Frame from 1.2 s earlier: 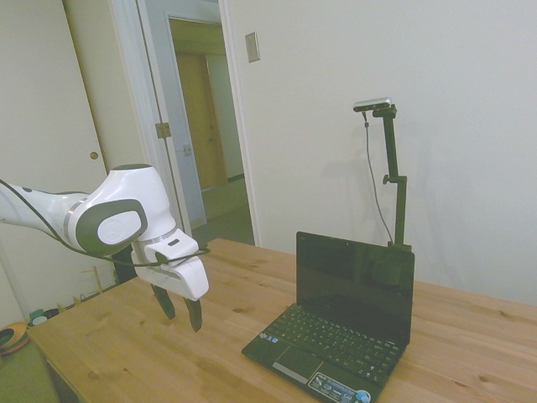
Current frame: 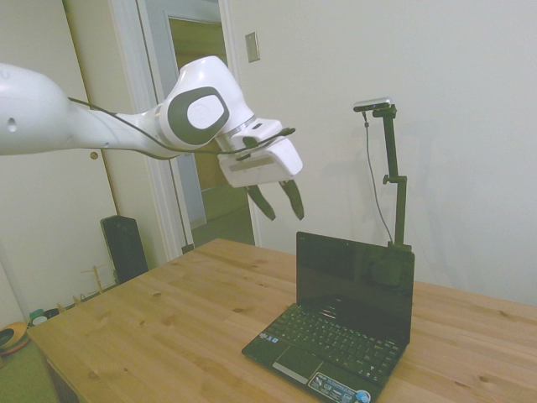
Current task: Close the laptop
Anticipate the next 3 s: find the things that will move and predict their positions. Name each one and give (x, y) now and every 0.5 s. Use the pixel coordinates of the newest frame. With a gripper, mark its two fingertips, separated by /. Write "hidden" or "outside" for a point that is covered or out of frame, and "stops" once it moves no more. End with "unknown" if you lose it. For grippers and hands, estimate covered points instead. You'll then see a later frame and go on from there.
black laptop: (340, 322) (340, 322) (340, 322) (340, 322) (339, 322) (337, 323) (331, 334)
gripper: (302, 215)/(276, 216) (365, 214)/(336, 213) (364, 239)/(337, 232) (360, 241)/(336, 234) (349, 249)/(339, 245) (320, 238)/(320, 238) (307, 268)/(307, 268)

